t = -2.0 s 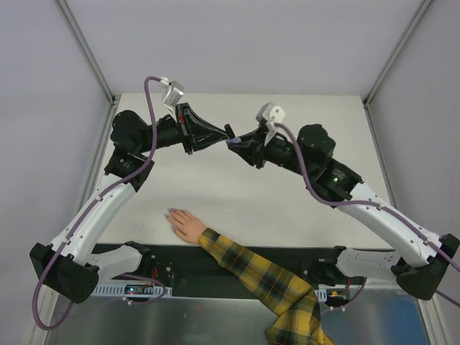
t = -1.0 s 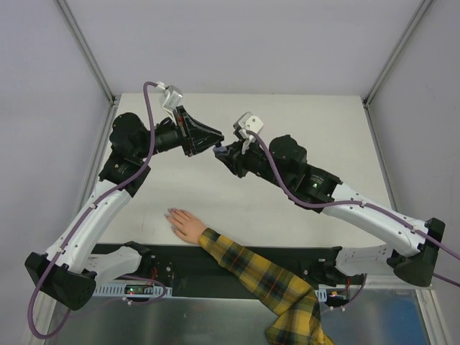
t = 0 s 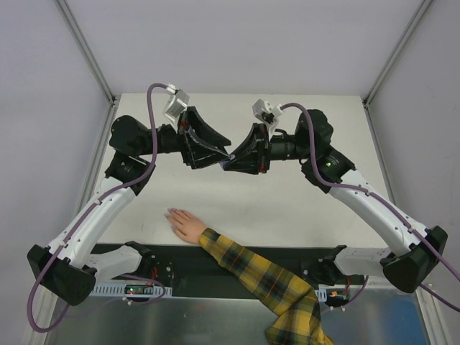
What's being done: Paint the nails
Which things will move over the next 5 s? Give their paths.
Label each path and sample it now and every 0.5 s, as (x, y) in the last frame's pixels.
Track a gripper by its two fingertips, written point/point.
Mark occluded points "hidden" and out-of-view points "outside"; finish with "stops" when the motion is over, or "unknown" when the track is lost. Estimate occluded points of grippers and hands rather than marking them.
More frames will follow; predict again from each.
purple nail polish bottle with black cap: (226, 160) (221, 153) (221, 147) (224, 144) (224, 148) (220, 150) (218, 154) (219, 161) (221, 165) (220, 153) (223, 148)
robot's left gripper: (231, 142)/(230, 155) (220, 131)/(228, 141) (221, 131)/(226, 137) (227, 136)/(228, 137) (231, 148)/(231, 151) (223, 135)/(228, 147) (221, 136)/(223, 138) (230, 136)/(230, 138) (230, 147)/(229, 160) (219, 132)/(227, 145) (226, 138)/(227, 139)
robot's right gripper: (224, 165)/(224, 161) (220, 161)/(222, 157) (220, 152)/(223, 149) (220, 149)/(223, 145) (224, 164)/(224, 160) (217, 163)/(220, 159) (217, 154)/(220, 150) (221, 152)/(224, 148) (218, 174)/(218, 170) (219, 157)/(222, 153) (218, 151)/(222, 147)

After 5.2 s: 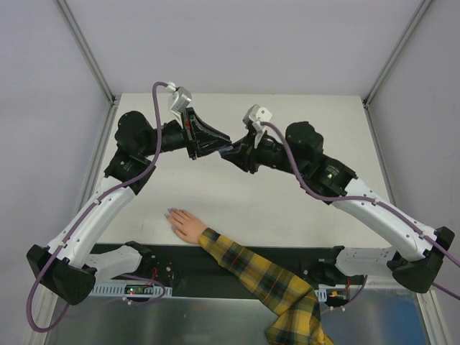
purple nail polish bottle with black cap: (226, 147) (227, 157) (228, 159) (225, 150) hidden hidden hidden (181, 145) stops
robot's left gripper: (231, 140)/(232, 142) (229, 144)/(230, 159) (229, 149)/(230, 153) (228, 142)/(229, 144) (206, 136)/(208, 136) (179, 141)/(181, 140) stops
robot's right gripper: (222, 153)/(225, 149) (225, 168)/(225, 164) (225, 168)/(226, 163) (229, 166)/(239, 150) (258, 183)/(272, 167) (271, 196)/(285, 181) stops

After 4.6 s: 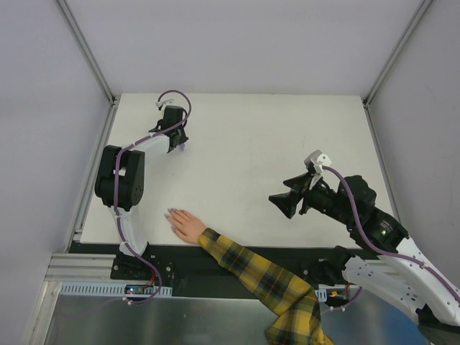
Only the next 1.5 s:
robot's left gripper: (177, 138)/(181, 137) (178, 139)/(183, 138) (170, 139)/(186, 136) (169, 112)/(190, 109)
robot's right gripper: (269, 196)/(283, 182) (269, 196)/(283, 182) (269, 196)/(283, 182) (276, 179)/(299, 170)

